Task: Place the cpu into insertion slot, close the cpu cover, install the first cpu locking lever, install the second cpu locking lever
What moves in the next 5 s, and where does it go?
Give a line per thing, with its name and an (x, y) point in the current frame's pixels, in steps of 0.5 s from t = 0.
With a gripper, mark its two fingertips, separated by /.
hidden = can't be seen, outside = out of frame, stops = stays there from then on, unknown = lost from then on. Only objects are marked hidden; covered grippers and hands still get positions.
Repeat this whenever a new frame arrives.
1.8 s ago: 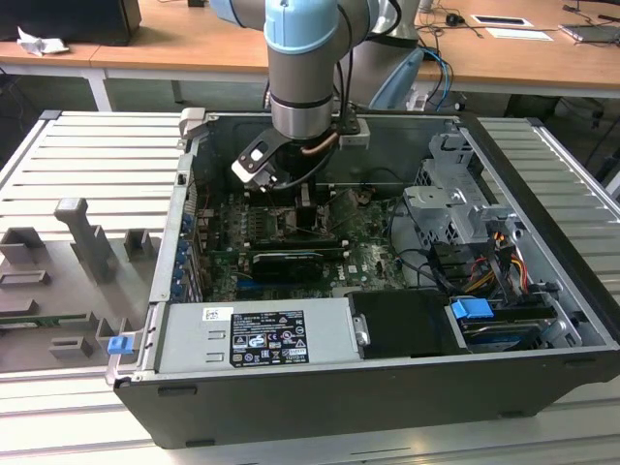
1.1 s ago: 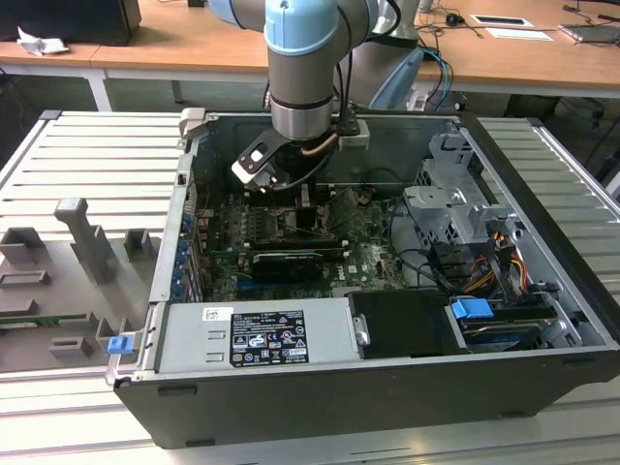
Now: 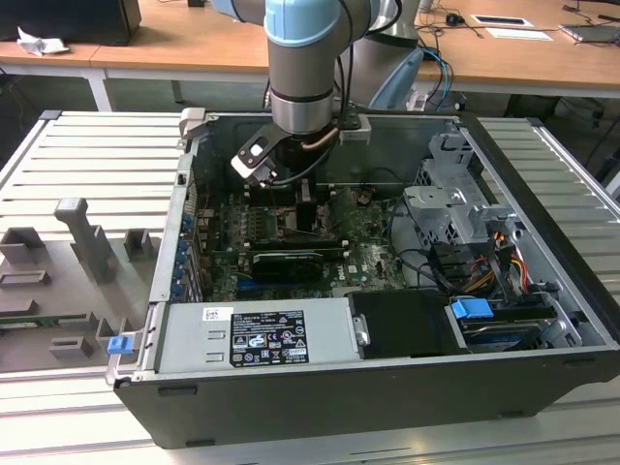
gripper: (305, 236)/(302, 213) (305, 231)/(303, 214) (304, 222)/(304, 221) (304, 221)/(304, 220) (304, 220)/(304, 220) (304, 219)/(304, 219) (304, 218)/(304, 217) (308, 217)/(308, 216) (309, 217)/(309, 217) (309, 213)/(309, 212) (312, 212)/(312, 212)

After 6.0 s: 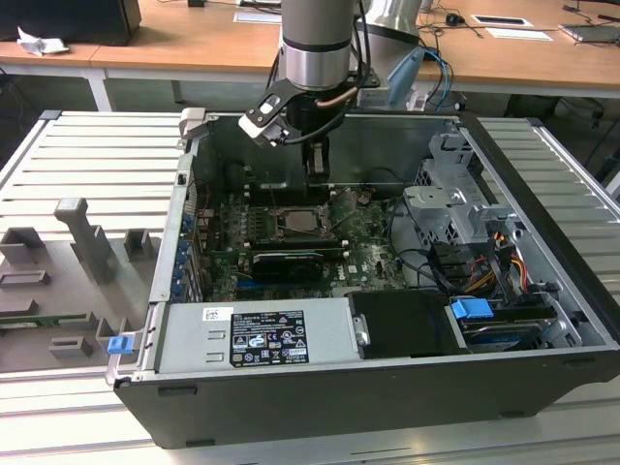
gripper: (314, 200)/(314, 199) (316, 199)/(316, 199) (323, 199)/(323, 199) (329, 199)/(329, 199) (335, 199)/(335, 199) (340, 199)/(339, 199) (343, 199)/(343, 199) (347, 199)/(347, 199) (353, 199)/(353, 199) (360, 200)/(360, 200) (363, 201)/(363, 201)

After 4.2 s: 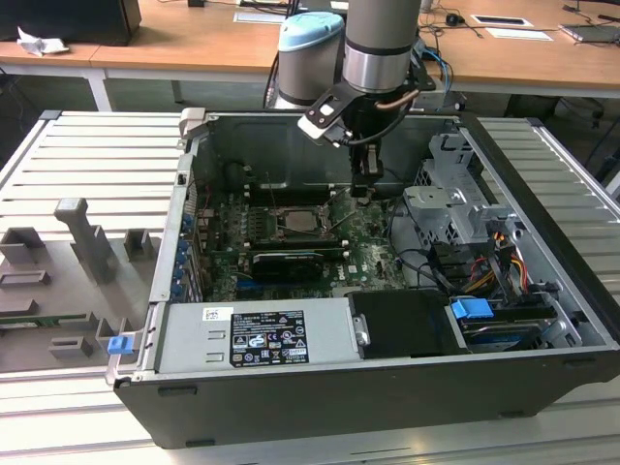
metal CPU socket cover: (340, 209) (340, 209) (340, 209) (340, 209) (339, 209) (336, 208) (333, 207) (331, 206) (328, 206) stops
gripper: (358, 199)/(358, 199) (361, 201)/(361, 201) (366, 201)/(366, 201) (368, 203)/(368, 202) (364, 207)/(364, 206) (355, 207)/(355, 207) (351, 207)/(351, 207) (347, 207)/(347, 207) (343, 207)/(343, 207) stops

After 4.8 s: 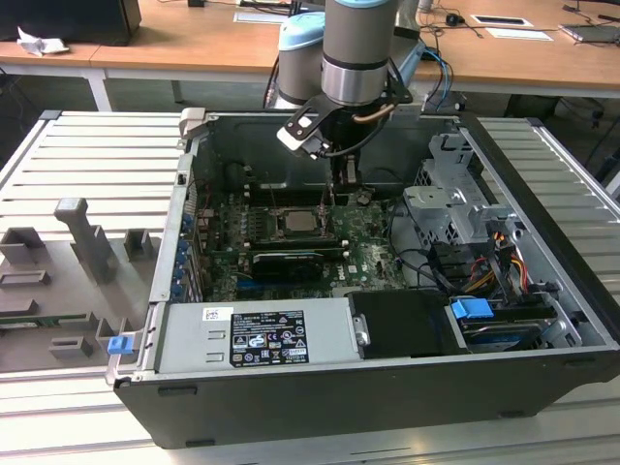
metal CPU socket cover: (326, 205) (324, 205) (309, 216) (302, 221) stops
gripper: (340, 207)/(340, 207) (337, 207)/(337, 207) (334, 208)/(334, 207) (331, 208)/(331, 208) (328, 212)/(328, 212) (323, 213)/(323, 212) (309, 214)/(309, 214) (304, 215)/(304, 214) stops

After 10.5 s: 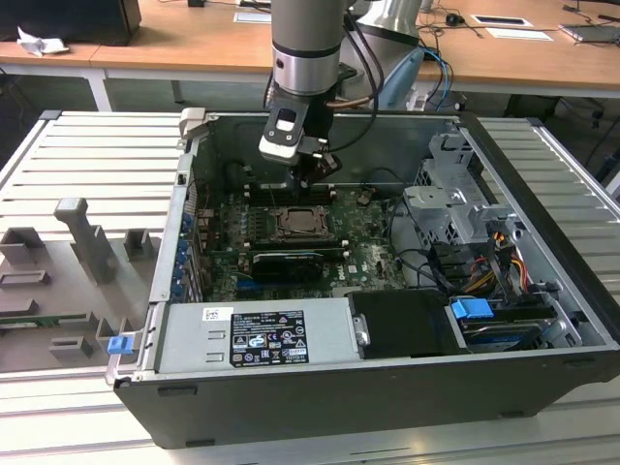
gripper: (302, 200)/(302, 200) (301, 200)/(301, 199) (301, 200)/(301, 199) (300, 200)/(300, 199) (300, 200)/(299, 200) (299, 200)/(299, 200) (298, 200)/(298, 200) (297, 200)/(297, 200) (295, 200)/(294, 200) (284, 201)/(284, 201) (273, 200)/(273, 200)

